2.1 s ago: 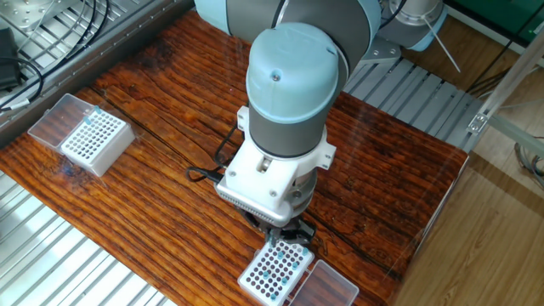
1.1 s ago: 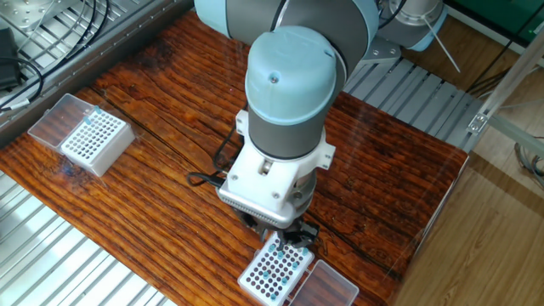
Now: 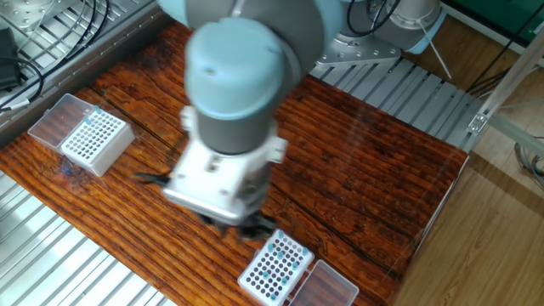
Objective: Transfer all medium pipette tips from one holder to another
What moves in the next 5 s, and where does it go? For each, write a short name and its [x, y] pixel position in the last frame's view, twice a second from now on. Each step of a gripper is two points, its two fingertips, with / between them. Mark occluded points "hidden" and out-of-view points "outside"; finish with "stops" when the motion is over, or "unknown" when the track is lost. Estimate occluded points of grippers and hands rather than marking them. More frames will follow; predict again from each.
gripper: [246, 239]/[229, 233] [207, 232]/[190, 227] [180, 217]/[162, 214] [188, 221]/[171, 215] [178, 225]/[165, 215] [126, 202]/[111, 192] [100, 159]/[82, 151] [93, 146]/[76, 139] [95, 136]/[76, 129] [100, 119]/[81, 112] [95, 120]/[77, 113]

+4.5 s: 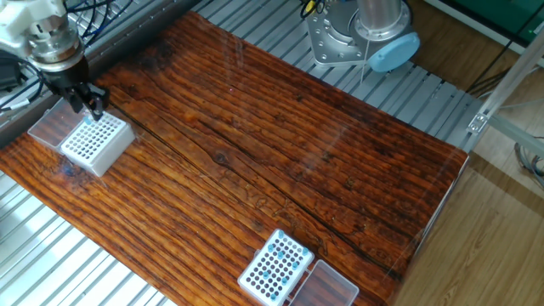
blue pipette tip: [88, 121] [88, 121] [88, 121] [88, 121] [88, 121] [88, 121] [88, 121] [86, 120] [82, 118] [87, 122] [114, 153]
gripper: [100, 119]/[81, 112] [95, 120]/[77, 113] [97, 124]/[81, 117] [95, 123]/[80, 117] [93, 125]/[80, 119] [93, 125]/[82, 121] [92, 124]/[85, 121] [90, 123]/[84, 120] [83, 115]/[78, 113] [80, 110]/[76, 108] [107, 140]/[106, 140]

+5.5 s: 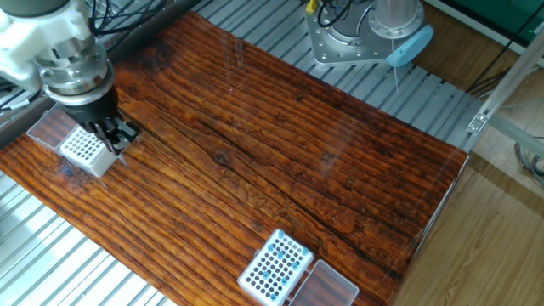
blue pipette tip: [120, 157] [120, 179] [152, 236] [200, 259] [228, 251] [228, 231] [253, 252] [263, 263] stops
gripper: [119, 150]/[118, 149] [116, 169]/[115, 168] [150, 234]/[150, 234] [205, 255]/[205, 254] [233, 243]/[232, 242] [229, 226]/[228, 225] [253, 247]/[253, 246] [263, 258]/[263, 257] stops

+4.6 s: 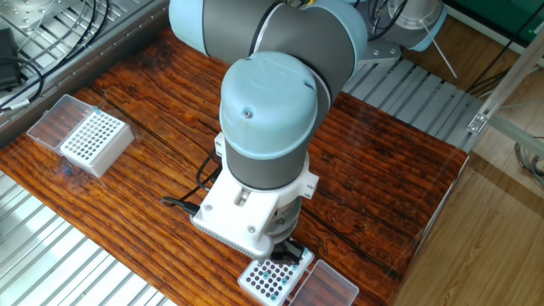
gripper: [264, 256]/[263, 255] [265, 255]/[264, 254] [273, 260]/[256, 251] [277, 260]/[256, 250] [268, 253]/[247, 246] [253, 243]/[231, 238] [251, 233]/[229, 229] [255, 235]/[240, 228] [209, 215]/[204, 212] [149, 170]/[141, 167] [137, 145]/[123, 140]

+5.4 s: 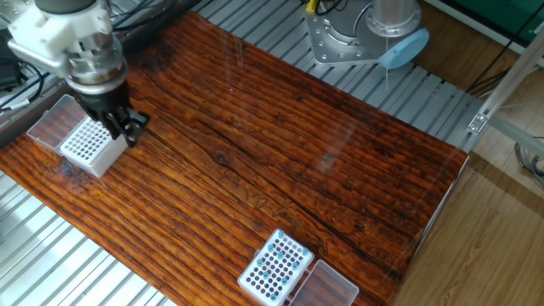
gripper: [135, 144]/[118, 136] [108, 122]/[90, 115] [97, 111]/[79, 105] [101, 110]/[85, 106] [102, 114]/[87, 109] [102, 114]/[88, 110] [102, 113]/[89, 109] [103, 114]/[92, 110] [100, 113]/[96, 112] [98, 111]/[95, 111] [94, 101]/[92, 100]

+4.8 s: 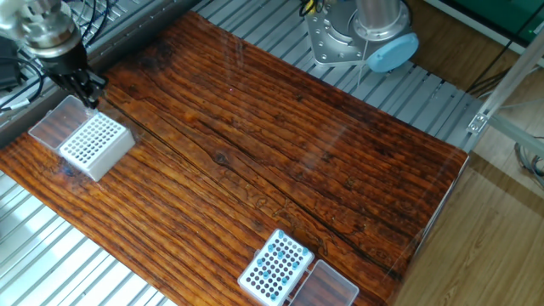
blue pipette tip: [94, 110] [110, 121] [126, 132] [140, 146] [167, 186] [194, 225] [219, 260] [236, 272] [244, 269] [252, 267] hidden
gripper: [95, 107]/[93, 107] [97, 96]/[96, 96] [125, 116]/[125, 116] [134, 130]/[133, 130] [130, 142]/[130, 142] [164, 206]/[163, 206] [223, 253]/[222, 252] [238, 264]/[238, 264] [235, 241]/[235, 241] [246, 254]/[246, 253] [254, 271]/[254, 271]

